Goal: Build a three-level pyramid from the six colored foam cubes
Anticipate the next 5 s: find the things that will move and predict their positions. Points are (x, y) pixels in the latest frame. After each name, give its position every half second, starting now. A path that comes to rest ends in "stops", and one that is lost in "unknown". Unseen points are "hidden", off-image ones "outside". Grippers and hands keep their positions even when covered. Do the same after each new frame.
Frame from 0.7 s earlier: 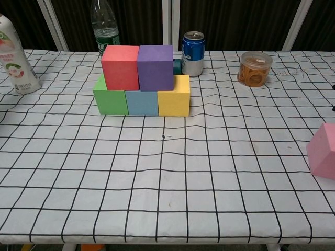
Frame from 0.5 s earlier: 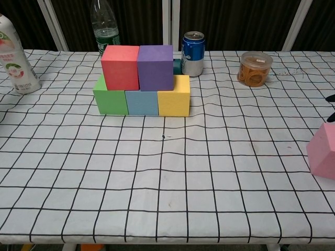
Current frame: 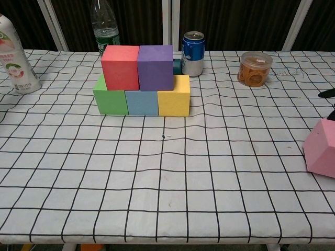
pink foam cube: (330, 148) (255, 89) (188, 37) (152, 23) (132, 27) (130, 27) (133, 30) (134, 33) stops
robot's right hand: outside (280, 72) (184, 21) (148, 3) (125, 12) (125, 13) (131, 16) (129, 19) (130, 18) (133, 20) (133, 21)

